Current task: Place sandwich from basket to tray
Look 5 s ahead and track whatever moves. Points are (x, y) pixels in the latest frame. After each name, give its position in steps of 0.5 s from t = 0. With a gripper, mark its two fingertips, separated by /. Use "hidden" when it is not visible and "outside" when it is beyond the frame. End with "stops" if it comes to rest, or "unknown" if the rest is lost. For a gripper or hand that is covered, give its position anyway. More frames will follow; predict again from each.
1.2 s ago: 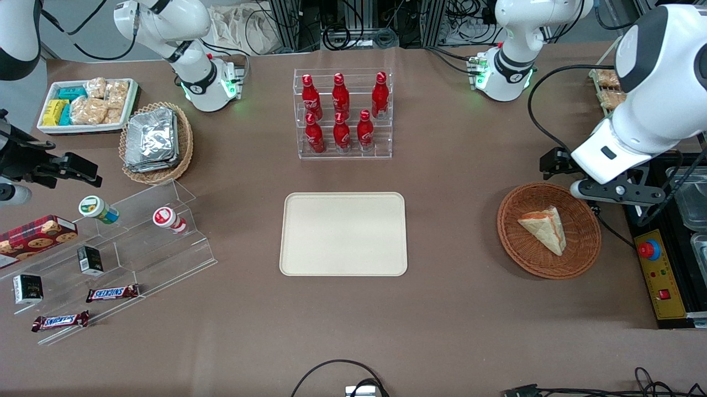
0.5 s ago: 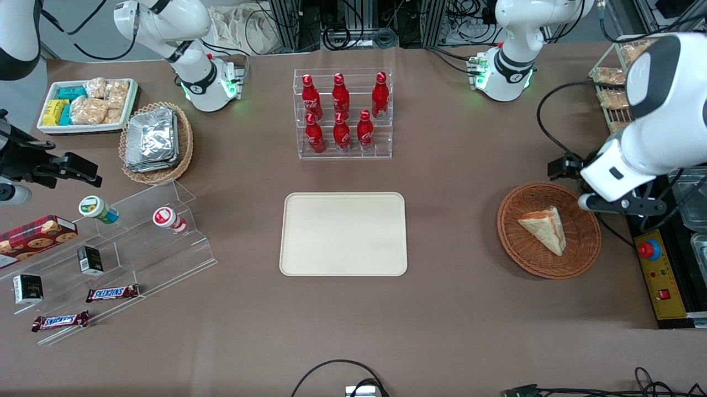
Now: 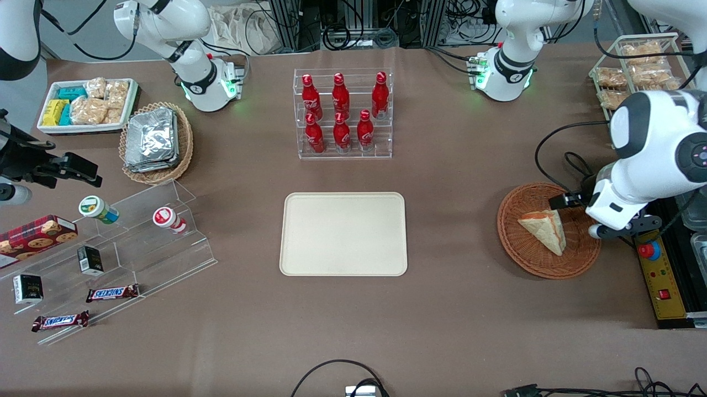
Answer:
triangular sandwich: (545, 229) (545, 229) (545, 229) (548, 229) (560, 227) (552, 226) (497, 234) (439, 247) (400, 244) hidden hidden
gripper: (554, 206)/(589, 199) (554, 214)/(581, 200) (547, 221)/(571, 204) (542, 228)/(562, 211) (547, 227)/(556, 220) (558, 215)/(565, 212) (495, 223)/(502, 221) (435, 241)/(442, 239) (396, 233)/(402, 233) (383, 219)/(391, 219) (379, 226)/(408, 227)

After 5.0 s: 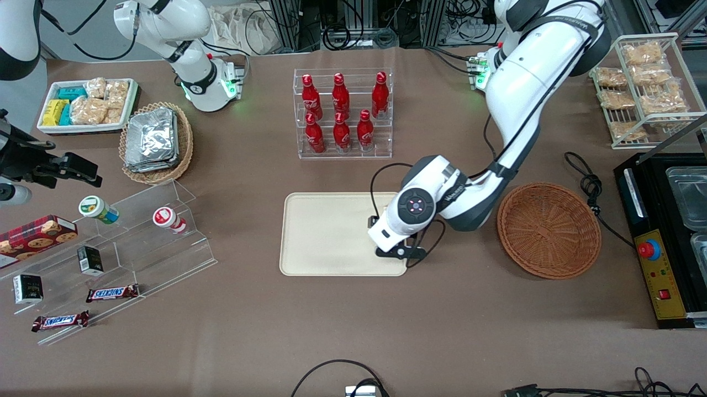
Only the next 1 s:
gripper: (381, 227)/(410, 228) (431, 223)/(465, 218) (495, 206)/(532, 197)

